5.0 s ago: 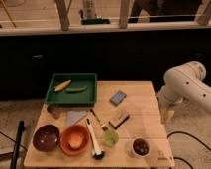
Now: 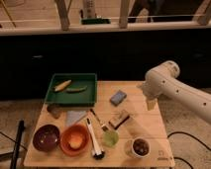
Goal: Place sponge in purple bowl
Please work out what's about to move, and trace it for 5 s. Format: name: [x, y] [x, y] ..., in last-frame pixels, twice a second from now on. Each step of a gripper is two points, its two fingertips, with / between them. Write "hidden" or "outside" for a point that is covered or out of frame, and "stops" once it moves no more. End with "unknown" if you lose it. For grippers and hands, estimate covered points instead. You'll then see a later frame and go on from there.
robot's right gripper: [150, 108]/[139, 88] [148, 106]/[136, 87] [145, 105]/[133, 86] [143, 103]/[130, 85] [140, 100]/[128, 84] [138, 99]/[125, 84] [137, 99]/[123, 84] [134, 100]/[121, 85] [133, 101]/[119, 87] [131, 102]/[117, 89] [130, 103]/[116, 90]

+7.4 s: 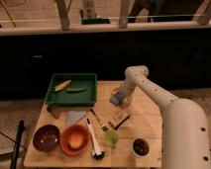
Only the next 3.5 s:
robot's right gripper: [129, 104]/[115, 92] [129, 104]/[115, 92] [129, 104]/[115, 92] [128, 103]/[117, 94] [129, 104]/[115, 92] [129, 104]/[116, 91] [128, 104]/[114, 91] [123, 103]/[116, 96]

